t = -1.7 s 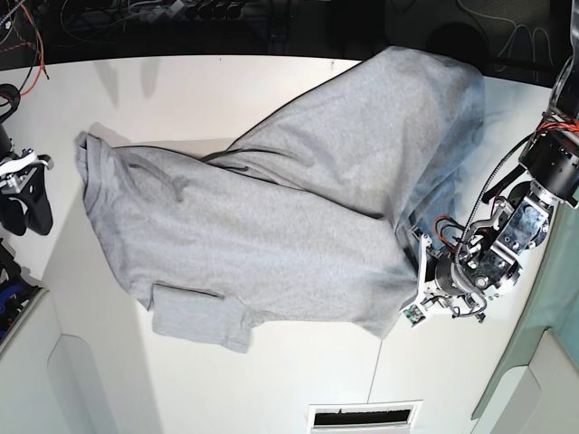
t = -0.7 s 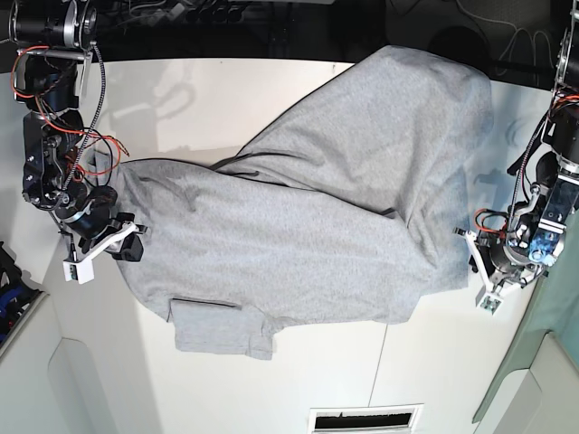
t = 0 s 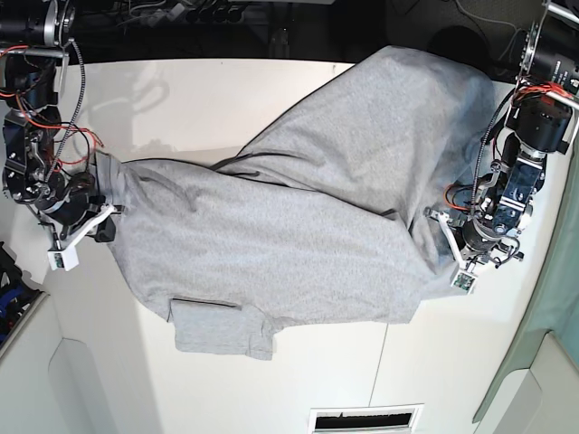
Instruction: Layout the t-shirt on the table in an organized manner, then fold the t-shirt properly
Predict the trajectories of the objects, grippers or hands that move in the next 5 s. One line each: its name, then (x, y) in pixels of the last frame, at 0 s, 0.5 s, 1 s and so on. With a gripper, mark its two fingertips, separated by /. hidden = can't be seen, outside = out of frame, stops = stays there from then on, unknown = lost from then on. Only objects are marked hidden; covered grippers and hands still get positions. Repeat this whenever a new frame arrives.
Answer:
grey t-shirt: (309, 203) (310, 203) (311, 203) (301, 199) (291, 195) (282, 192) (282, 192) (282, 192) (284, 196) (287, 213) (288, 223)
robot's left gripper: (441, 242)/(440, 241) (465, 279)/(464, 279) (460, 251)/(460, 251) (472, 250)/(471, 250) (458, 273)/(454, 271) (433, 255)/(427, 249) (438, 179)/(423, 166) (426, 164)/(410, 152) (417, 144)/(415, 143) (452, 205)/(450, 204) (452, 220)/(451, 219)
robot's right gripper: (118, 242)/(118, 242) (89, 232)/(89, 232) (140, 246)/(140, 246) (89, 216)/(88, 216) (34, 263)/(34, 262) outside (19, 156)/outside (52, 141)/(29, 145) (53, 147)/(52, 147) (8, 197)/(8, 197) outside

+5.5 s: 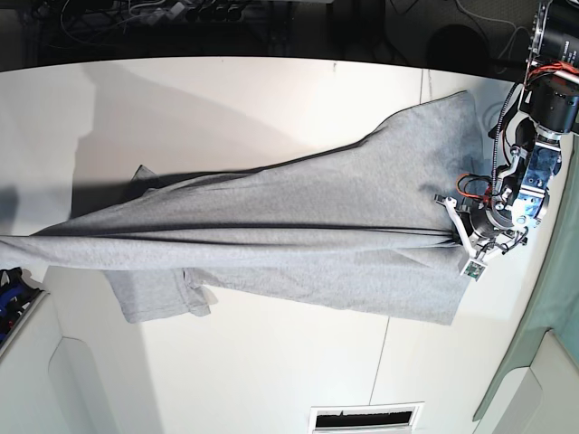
grey t-shirt: (289, 224) (295, 226) (298, 227) (299, 228) (299, 228) (299, 228) (298, 225) (295, 222) (284, 215) (284, 206) (283, 199)
robot's left gripper: (444, 222)/(443, 221) (438, 228)/(437, 227) (441, 225)/(440, 224) (444, 222)/(443, 221) (443, 220)/(442, 219) (443, 218)/(442, 217) (443, 218)/(442, 217) (443, 215)/(442, 215) (444, 215)/(442, 214) (440, 210)/(439, 209) (443, 237)/(432, 229)
robot's right gripper: outside (54, 297)/(53, 298) (79, 295)/(64, 296) (84, 172)/(70, 173) (134, 172)/(118, 172) (147, 194)/(132, 192) (172, 196)/(169, 196) (144, 189)/(143, 189) (85, 133)/(84, 133) (90, 78)/(89, 78) (90, 100)/(73, 102)

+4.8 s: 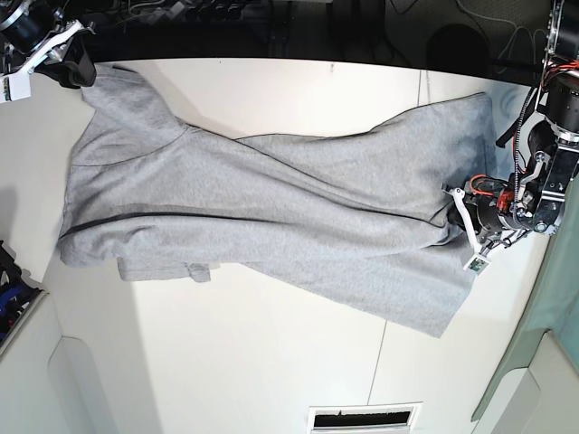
grey t-shirt: (283, 200) (283, 198) (283, 197) (283, 197) (284, 197) (286, 195) (289, 192) (288, 190) (286, 185) (275, 167) (274, 163)
robot's left gripper: (447, 218)/(436, 211) (442, 224)/(431, 216) (488, 191)/(473, 187) (510, 145)/(493, 144) (476, 137)/(474, 137) (493, 150)/(492, 149) (497, 155)/(496, 155) (497, 155)/(495, 154) (497, 151)/(496, 151) (495, 159)/(494, 158) (494, 169)/(485, 165)
robot's right gripper: (94, 85)/(84, 87) (64, 124)/(48, 125) (64, 128)/(45, 124) (98, 126)/(78, 125) (99, 131)/(98, 131) (75, 112)/(75, 112) (64, 123)/(44, 121) (114, 143)/(96, 140) (96, 121)/(96, 121) (69, 92)/(68, 92) (70, 115)/(52, 117)

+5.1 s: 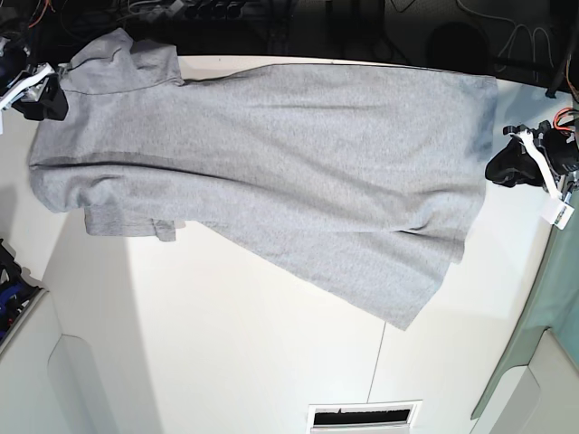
grey t-shirt: (273, 162) (273, 163) (273, 164) (273, 164) (273, 164) (273, 164) (274, 175) (275, 188) (275, 196) (275, 203) (277, 204)
robot's left gripper: (490, 180)/(482, 175) (426, 179)/(417, 171) (380, 190)/(370, 182) (384, 184)/(374, 176) (377, 183)/(367, 175) (376, 181)/(367, 173) (376, 140)/(375, 140) (382, 136)/(381, 136) (412, 138)/(411, 138) (412, 138)/(411, 137) (418, 145)/(410, 139)
robot's right gripper: (65, 122)/(47, 123) (50, 196)/(36, 190) (90, 271)/(73, 267) (82, 241)/(65, 239) (99, 237)/(82, 235) (113, 239)/(111, 239) (99, 281)/(98, 281) (82, 337)/(80, 337) (53, 375)/(52, 374) (75, 335)/(52, 328) (67, 205)/(47, 198)

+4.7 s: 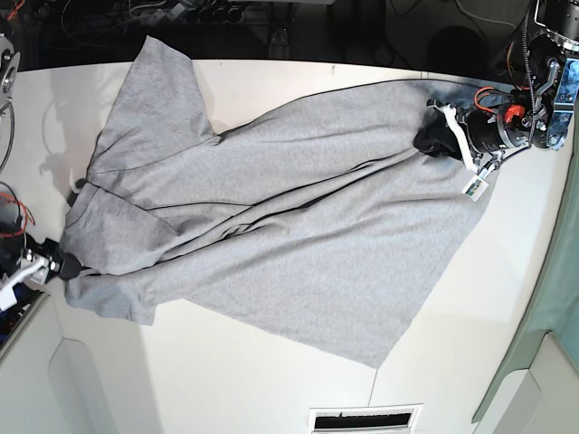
grey t-shirt: (277, 204) (277, 204) (276, 203) (271, 197) (267, 191) (264, 187) (270, 190) (274, 193) (280, 192) stops
robot's left gripper: (417, 139)/(409, 133) (414, 156)/(406, 150) (414, 205)/(406, 199) (354, 289)/(344, 284) (337, 292)/(327, 287) (373, 276)/(363, 271) (419, 265)/(418, 264) (431, 256)/(430, 256) (446, 249)/(445, 248) (443, 242)/(442, 241) (446, 260)/(443, 259)
robot's right gripper: (77, 283)/(57, 274) (81, 165)/(60, 160) (127, 164)/(119, 162) (114, 130)/(113, 130) (68, 94)/(67, 94) (48, 170)/(32, 168) (56, 237)/(55, 237) (80, 229)/(80, 229) (74, 179)/(73, 179) (62, 176)/(62, 176) (53, 203)/(53, 203)

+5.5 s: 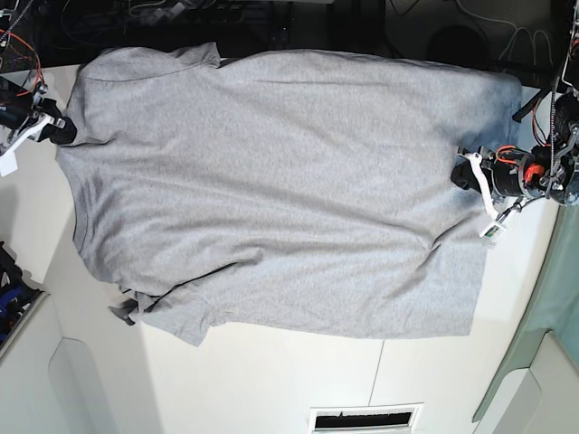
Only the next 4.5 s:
grey t-shirt: (283, 190) (277, 201) (268, 220) (266, 220) (266, 217) (266, 216) (266, 215) (265, 215) (264, 214) (261, 206)
robot's left gripper: (449, 177)/(447, 175) (417, 195)/(415, 194) (412, 241)/(409, 240) (432, 228)/(422, 225) (471, 174)/(457, 168) (461, 133)/(448, 125) (486, 128)/(468, 120) (501, 118)/(483, 112) (462, 105)/(455, 102) (464, 102)/(462, 101)
robot's right gripper: (75, 143)/(75, 143) (92, 155)/(92, 155) (75, 211)/(75, 211) (39, 222)/(39, 221) (26, 141)/(26, 140) (69, 119)/(60, 115) (103, 116)/(91, 111) (131, 118)/(117, 115) (129, 116)/(119, 114) (92, 99)/(92, 99)

